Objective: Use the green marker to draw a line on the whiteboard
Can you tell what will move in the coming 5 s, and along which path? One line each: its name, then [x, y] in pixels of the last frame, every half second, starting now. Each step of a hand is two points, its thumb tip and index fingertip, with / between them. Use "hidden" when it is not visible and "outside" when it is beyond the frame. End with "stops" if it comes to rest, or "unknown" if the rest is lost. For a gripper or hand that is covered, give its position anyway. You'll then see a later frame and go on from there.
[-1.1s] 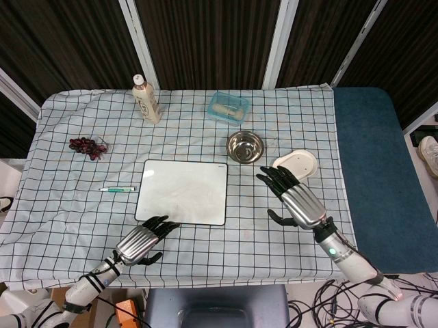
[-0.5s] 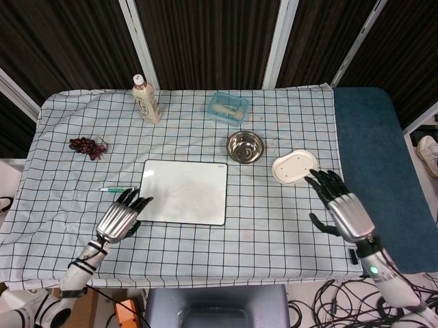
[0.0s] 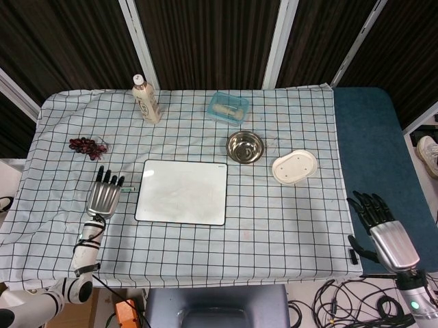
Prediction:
green marker: [117, 189] [117, 189] [117, 190] [118, 190] [129, 190] [159, 194] [182, 200] [180, 198] [172, 197] [165, 197] [167, 198]
left robot hand: [117, 193]/[123, 176] [118, 192]/[124, 179] [119, 192]/[123, 179] [122, 192]/[124, 179] [132, 191]/[134, 179] [164, 196]/[164, 187] [187, 202]/[187, 194] [185, 201]/[184, 193] [177, 200]/[177, 192] [169, 199]/[168, 191] [172, 200]/[172, 192]

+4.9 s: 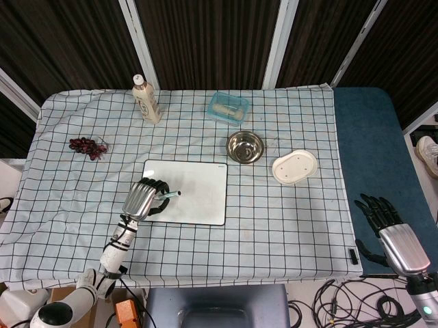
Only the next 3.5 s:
green marker: [163, 197] [181, 201] [179, 201] [171, 201] [158, 197] [139, 190] [119, 192] [111, 192]
left robot hand: [168, 199]/[167, 191] [185, 204]/[185, 196] [183, 204]/[183, 195] [175, 203]/[175, 195] [162, 200]/[161, 191] [143, 193]/[143, 183] [121, 196]/[123, 184] [109, 209]/[111, 184]

